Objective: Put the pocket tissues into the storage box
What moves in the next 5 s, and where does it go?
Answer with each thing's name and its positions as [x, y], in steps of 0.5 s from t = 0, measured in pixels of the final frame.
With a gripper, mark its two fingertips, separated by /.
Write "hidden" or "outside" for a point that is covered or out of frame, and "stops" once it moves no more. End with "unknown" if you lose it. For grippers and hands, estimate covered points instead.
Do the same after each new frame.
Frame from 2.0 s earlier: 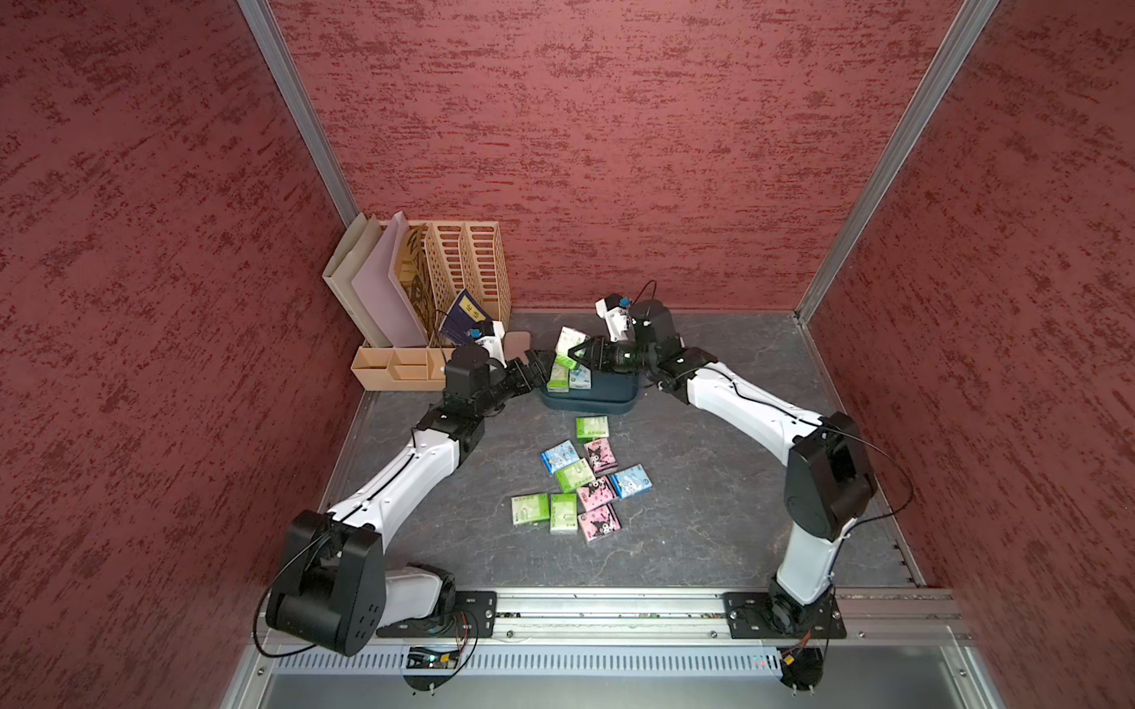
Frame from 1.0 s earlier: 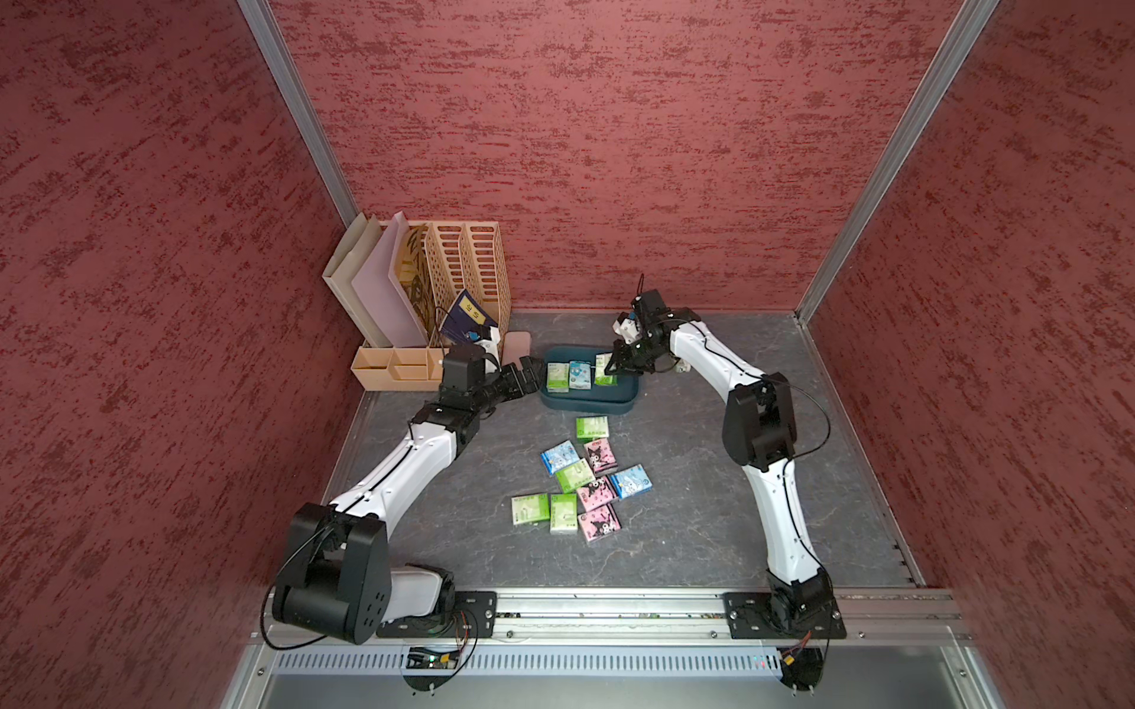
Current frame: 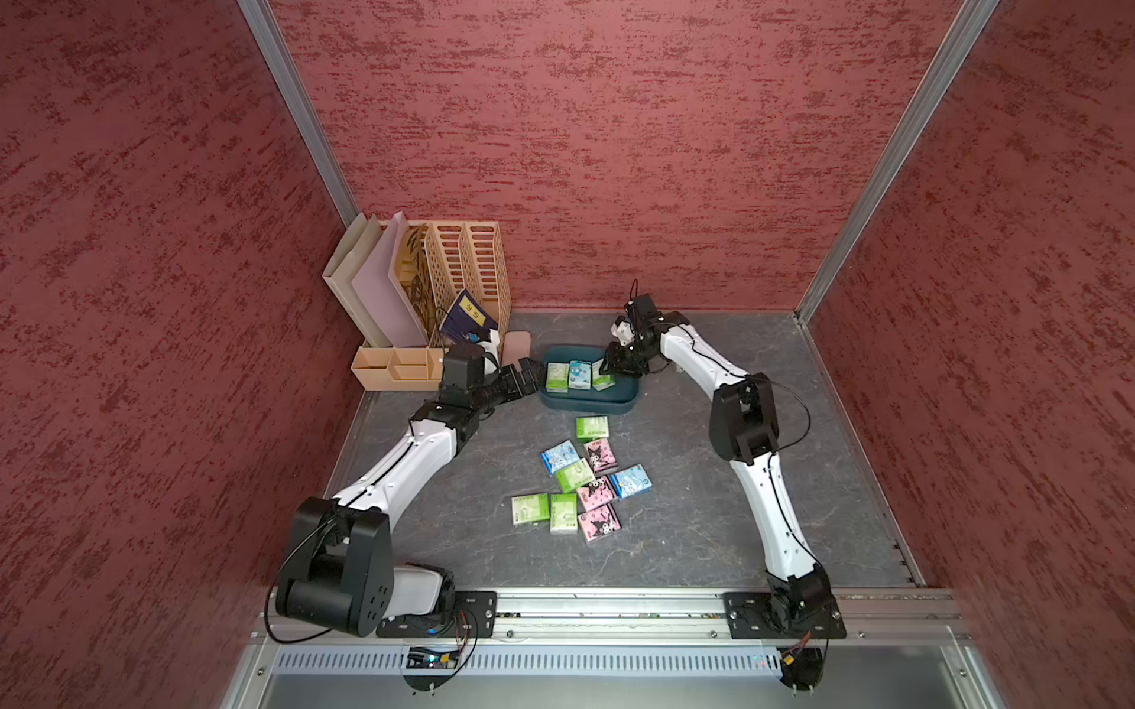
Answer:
robot's left gripper: [509, 376]/[543, 366] [509, 377]/[543, 367] [508, 376]/[542, 366] [504, 376]/[538, 365] [502, 376]/[536, 364] [501, 381]/[536, 370] [500, 358]/[538, 361] [538, 408]/[570, 425] [540, 434]/[569, 451] [544, 444]/[565, 454] [555, 454]/[556, 454]
robot's right gripper: [603, 371]/[617, 373] [612, 360]/[627, 361] [616, 369]/[627, 370] [616, 378]/[625, 379] [609, 377]/[617, 378] [599, 376]/[613, 376] [603, 350]/[621, 350] [622, 366]/[642, 366] [624, 390]/[643, 391] stops

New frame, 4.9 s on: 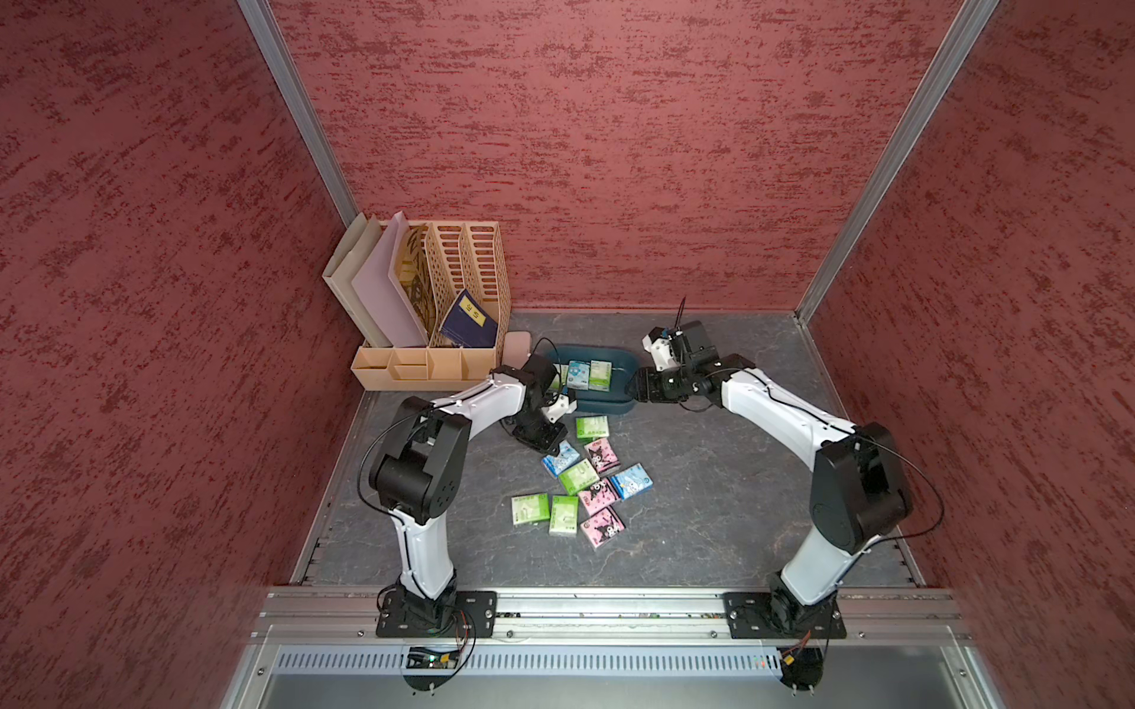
blue tissue pack: [562, 457] [553, 420] [560, 383] [559, 370] [580, 366] [601, 362] [622, 358] [621, 366] [621, 373] stops
robot's left gripper: [555, 454]/[556, 454] [546, 418]/[547, 418] [553, 383]/[554, 383] [550, 370]/[551, 370] [548, 370]/[549, 370] [524, 373]/[557, 373] [520, 374]/[554, 374] stops
robot's right gripper: [625, 390]/[643, 391] [623, 387]/[641, 388] [584, 373]/[600, 371] [564, 377]/[579, 376] [558, 372]/[566, 372] [568, 376]/[571, 376] [625, 360]/[629, 360] stops

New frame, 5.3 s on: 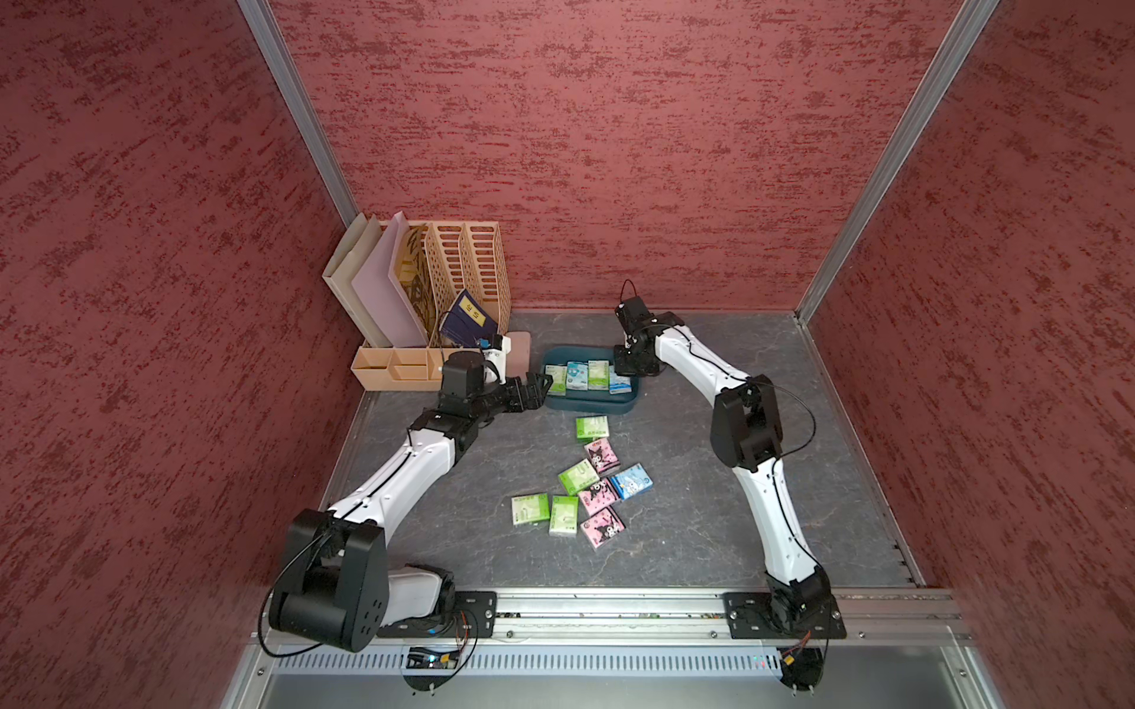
green tissue pack: [592, 427] [592, 427] [592, 427] [592, 427] [591, 426] [591, 425] [593, 427] [597, 422] [602, 414] [607, 407] [608, 406]
robot's left gripper: [516, 381]/[551, 379] [517, 385]/[552, 384] [542, 412]/[576, 415] [551, 425]/[585, 427] [562, 427]/[594, 429] [574, 427]/[590, 428] [583, 429]/[584, 429] [590, 416]/[591, 416] [599, 384]/[600, 385] [593, 393]/[593, 394] [591, 403]/[592, 404]
robot's right gripper: [626, 371]/[630, 372] [622, 368]/[631, 368] [633, 335]/[650, 336] [643, 377]/[660, 377] [652, 372]/[669, 373] [658, 372]/[675, 373] [659, 371]/[676, 372] [660, 371]/[681, 371] [641, 384]/[658, 379] [621, 390]/[631, 384] [608, 399]/[616, 394]

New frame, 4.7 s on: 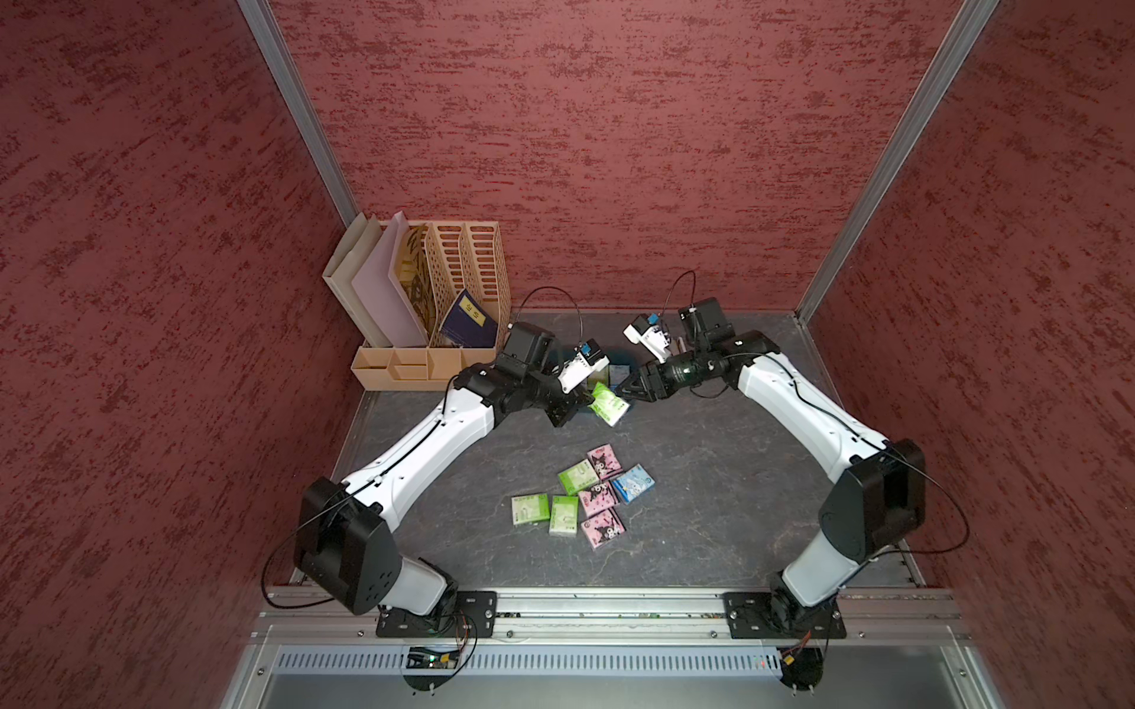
green tissue pack: [608, 404] [608, 408] [607, 406] [592, 379] [566, 367] [554, 366] stops
robot's left gripper: [592, 399]/[592, 400] [592, 404]/[592, 405] [580, 388]/[600, 416] [510, 358]/[549, 364] [519, 381]/[555, 381] [522, 380]/[557, 380] [524, 381]/[559, 381] [524, 380]/[559, 381] [526, 381]/[560, 381] [526, 381]/[560, 381] [525, 370]/[560, 371]
robot's right gripper: [615, 393]/[625, 388] [604, 406]/[612, 402] [602, 405]/[605, 404] [586, 366]/[590, 367] [558, 358]/[563, 360] [555, 363]/[560, 364] [553, 362]/[566, 365] [569, 364]/[584, 366] [571, 367]/[578, 368] [564, 366]/[569, 367] [557, 364]/[570, 368]

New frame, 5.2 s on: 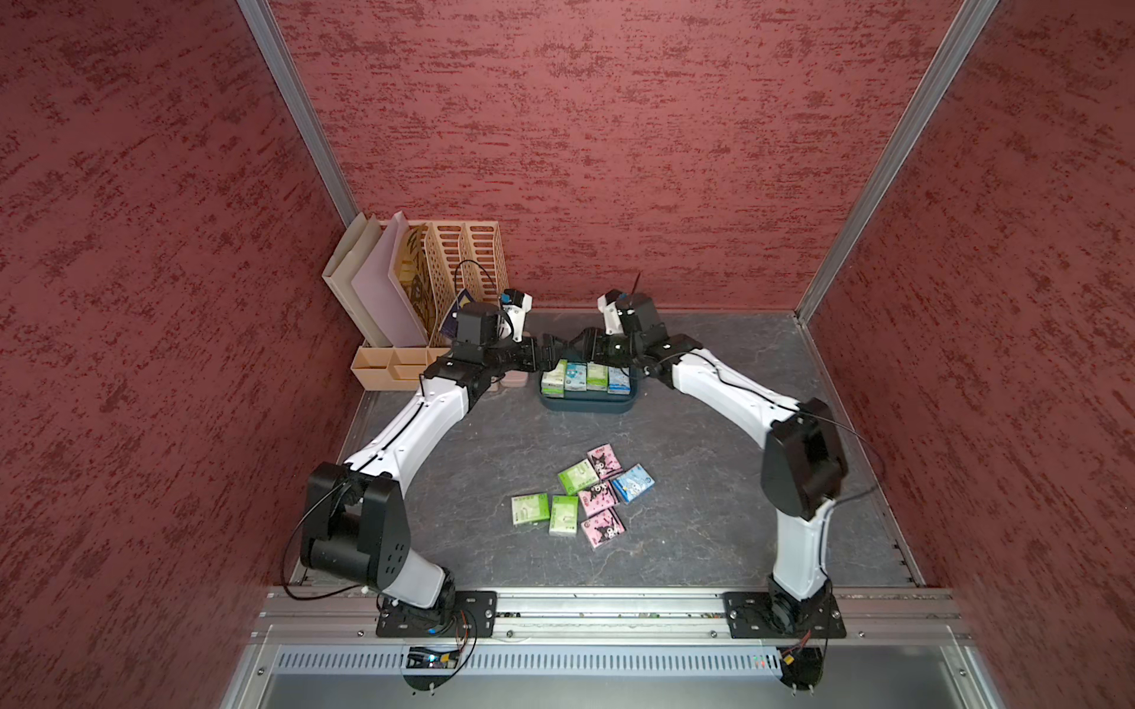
green tissue pack: [578, 477] [578, 477] [578, 477] [578, 477] [578, 477] [578, 477] [578, 460] [577, 432] [577, 405] [576, 381] [573, 383]
robot's left gripper: [532, 342]/[567, 345] [569, 349]/[606, 360] [540, 418]/[578, 430] [535, 433]/[573, 442] [544, 444]/[578, 456] [552, 454]/[582, 466] [564, 467]/[574, 471] [566, 457]/[566, 457] [565, 399]/[565, 399] [565, 380]/[565, 380] [559, 383]/[565, 383]
robot's right gripper: [572, 344]/[590, 348] [654, 364]/[681, 364] [673, 404]/[703, 404] [667, 396]/[695, 399] [658, 403]/[685, 405] [654, 405]/[681, 407] [654, 406]/[681, 408] [655, 403]/[682, 406] [635, 386]/[657, 388] [583, 386]/[601, 387] [575, 373]/[579, 373]

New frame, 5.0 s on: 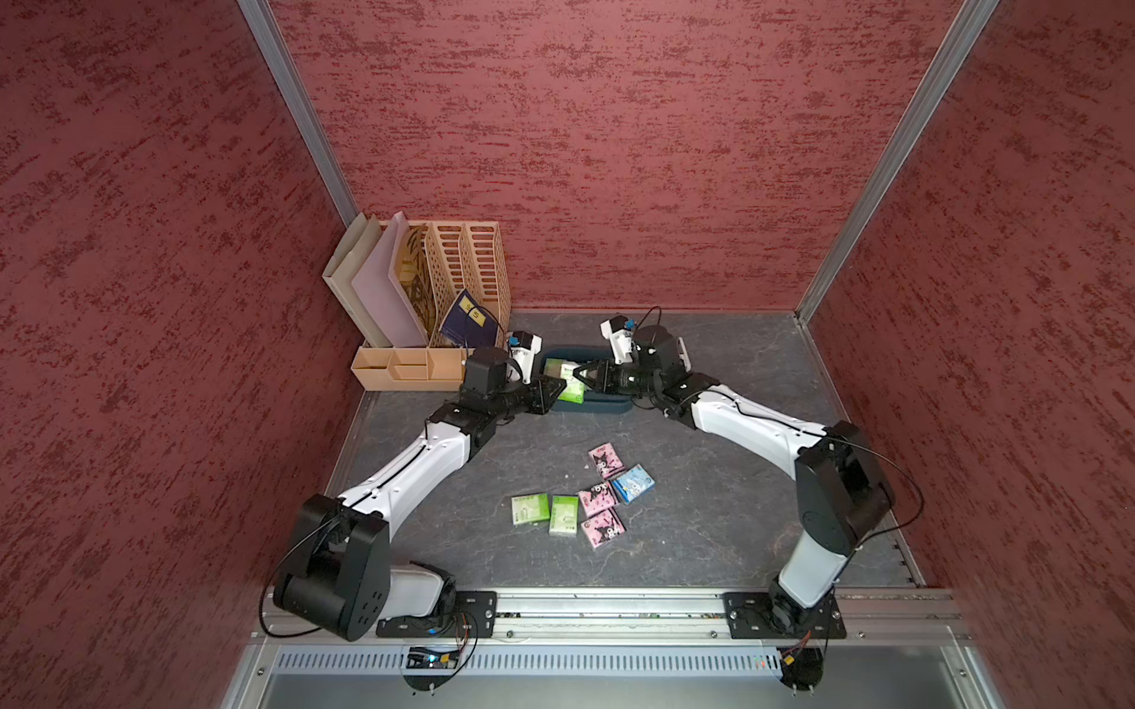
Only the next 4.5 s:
green tissue pack: [573, 383] [573, 351] [578, 365] [577, 370] stops
robot's left gripper: [559, 383]/[565, 383] [531, 382]/[564, 381] [524, 382]/[558, 383] [524, 384]/[558, 385] [524, 386]/[558, 387] [522, 389]/[556, 390] [521, 390]/[555, 390] [523, 391]/[557, 393] [521, 395]/[556, 396] [551, 409]/[586, 414]
robot's right gripper: [575, 373]/[579, 373] [579, 340]/[583, 341] [585, 358]/[590, 359] [581, 357]/[586, 358] [574, 355]/[583, 358] [573, 358]/[588, 362] [582, 350]/[597, 353] [594, 359]/[594, 359] [588, 368]/[588, 369] [594, 373]/[611, 377]

